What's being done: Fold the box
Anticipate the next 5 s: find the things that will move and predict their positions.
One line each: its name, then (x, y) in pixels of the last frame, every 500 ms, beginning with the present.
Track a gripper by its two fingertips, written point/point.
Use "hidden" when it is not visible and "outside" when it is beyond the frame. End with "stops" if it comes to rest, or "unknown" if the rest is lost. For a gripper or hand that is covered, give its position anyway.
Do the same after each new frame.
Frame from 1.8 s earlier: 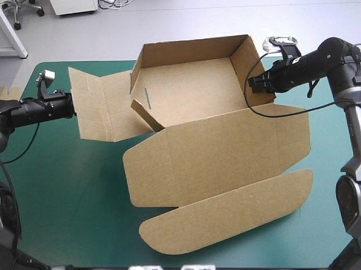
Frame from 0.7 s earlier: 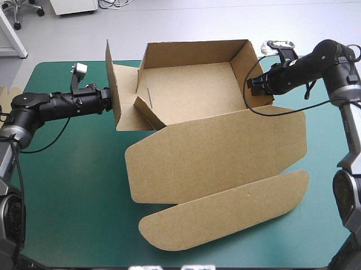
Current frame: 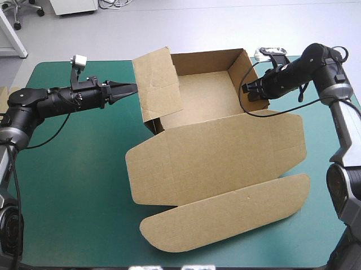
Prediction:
brown cardboard box: (213, 147) (212, 148) (206, 149) (202, 150) (201, 149) (203, 148) (204, 147) (207, 147) stops
left gripper: (138, 87)/(138, 89) (138, 92)/(138, 96) (108, 57)/(109, 60) (70, 75)/(71, 78) (101, 110)/(101, 112) (125, 106)/(125, 109) (138, 99)/(138, 101) (140, 89)/(141, 92) (141, 85)/(141, 88) (145, 88)/(145, 90) (155, 89)/(155, 92)

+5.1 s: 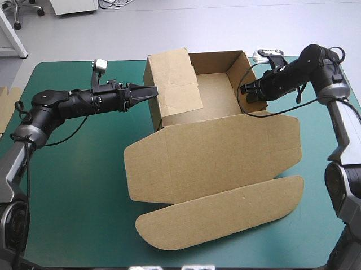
brown cardboard box: (210, 147) (206, 151) (203, 152) (197, 151) (191, 148) (187, 148) (187, 149) (187, 151) (180, 159) (178, 166) (178, 170)
left gripper: (157, 89)/(157, 93) (155, 91)/(155, 94) (154, 94)/(154, 98) (150, 98)/(150, 101) (142, 101)/(142, 103) (136, 102)/(137, 103) (134, 104)/(137, 106) (133, 108)/(136, 108) (130, 112)/(134, 112) (130, 116)/(133, 116) (131, 119)/(134, 119)
right gripper: (246, 101)/(249, 102) (241, 103)/(244, 105) (236, 104)/(239, 106) (230, 105)/(234, 106) (227, 104)/(230, 105) (224, 105)/(227, 106) (223, 105)/(226, 107) (223, 107)/(227, 108) (218, 114)/(222, 115) (215, 120)/(219, 120) (215, 123)/(218, 123)

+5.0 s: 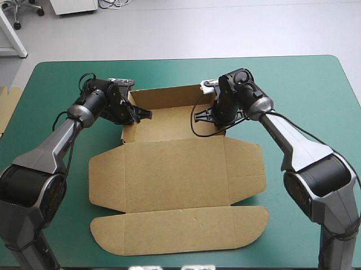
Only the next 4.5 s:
left gripper: (131, 119)/(134, 119) (131, 119)/(135, 119) (131, 119)/(135, 119) (131, 119)/(135, 119) (131, 119)/(135, 119) (131, 119)/(135, 120) (132, 126)/(135, 127) (131, 121)/(134, 121) (130, 113)/(132, 114) (128, 106)/(131, 107)
right gripper: (215, 123)/(218, 123) (214, 123)/(218, 124) (214, 125)/(217, 125) (214, 125)/(217, 125) (214, 125)/(217, 125) (213, 125)/(218, 125) (208, 132)/(214, 131) (209, 125)/(218, 125) (211, 118)/(224, 117) (214, 110)/(229, 110)

